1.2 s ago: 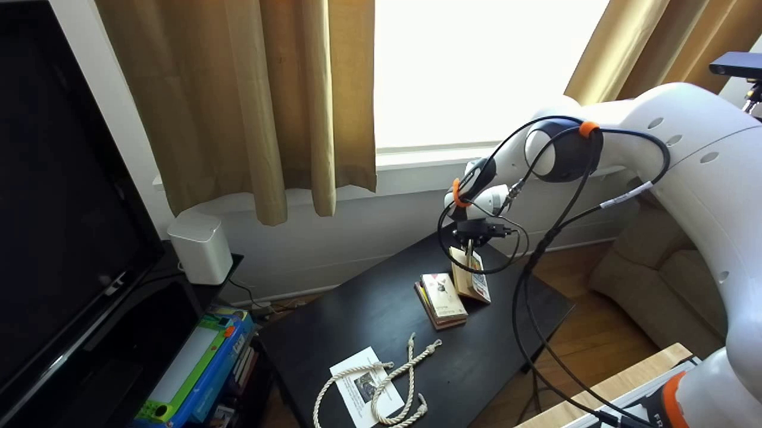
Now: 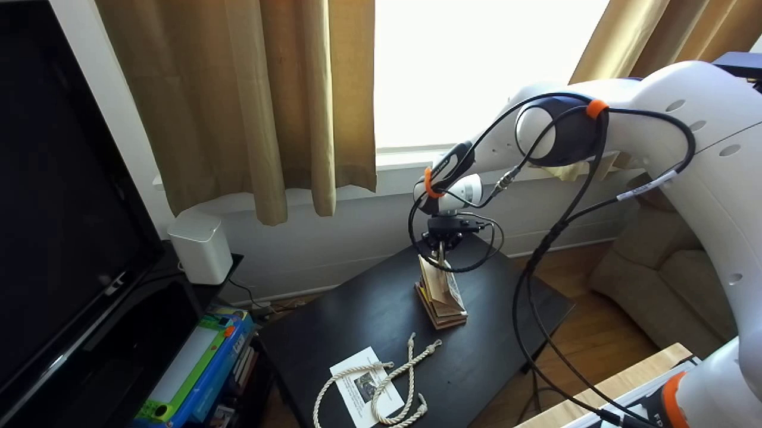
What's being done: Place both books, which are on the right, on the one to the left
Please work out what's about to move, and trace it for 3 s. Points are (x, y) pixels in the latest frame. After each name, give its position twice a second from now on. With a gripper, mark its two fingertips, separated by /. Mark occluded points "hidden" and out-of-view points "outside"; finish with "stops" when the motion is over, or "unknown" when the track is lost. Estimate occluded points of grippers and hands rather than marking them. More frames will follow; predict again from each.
paperback book with illustrated cover: (442, 283) (447, 285) (451, 287) stops
gripper: (444, 259)/(440, 259) (439, 264)/(435, 264) (438, 267)/(432, 267) (443, 266)/(423, 267) (445, 257)/(420, 257) (456, 242)/(430, 240) (481, 240)/(453, 238)

